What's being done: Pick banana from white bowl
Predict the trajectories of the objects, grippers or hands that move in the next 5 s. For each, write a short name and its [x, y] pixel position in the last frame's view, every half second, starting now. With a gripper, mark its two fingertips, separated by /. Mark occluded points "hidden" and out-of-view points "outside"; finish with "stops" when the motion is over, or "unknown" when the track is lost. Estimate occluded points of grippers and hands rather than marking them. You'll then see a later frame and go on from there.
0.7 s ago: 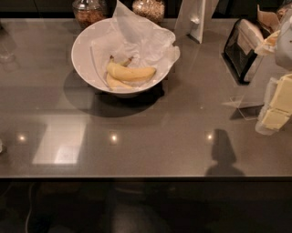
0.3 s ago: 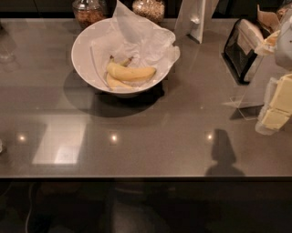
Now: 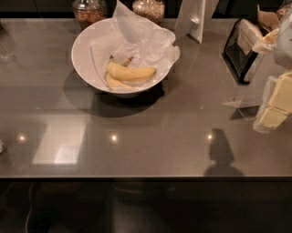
robot gripper: [261, 129]/[254, 49] [229, 113]/[224, 37] [189, 95]/[185, 23] [161, 84]/[155, 14] [158, 82]/[153, 16] [153, 79]/[149, 22] [144, 77]/[143, 34] [136, 76]/[137, 47] [132, 80]/[131, 56] [132, 85]/[129, 60] [133, 83]/[131, 58]

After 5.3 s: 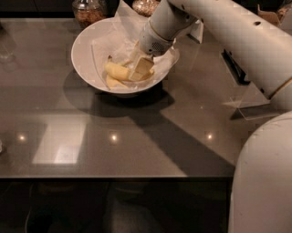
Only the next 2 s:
robot gripper: [133, 80]/[132, 56] [133, 80]/[132, 60] [133, 80]/[132, 63] stops

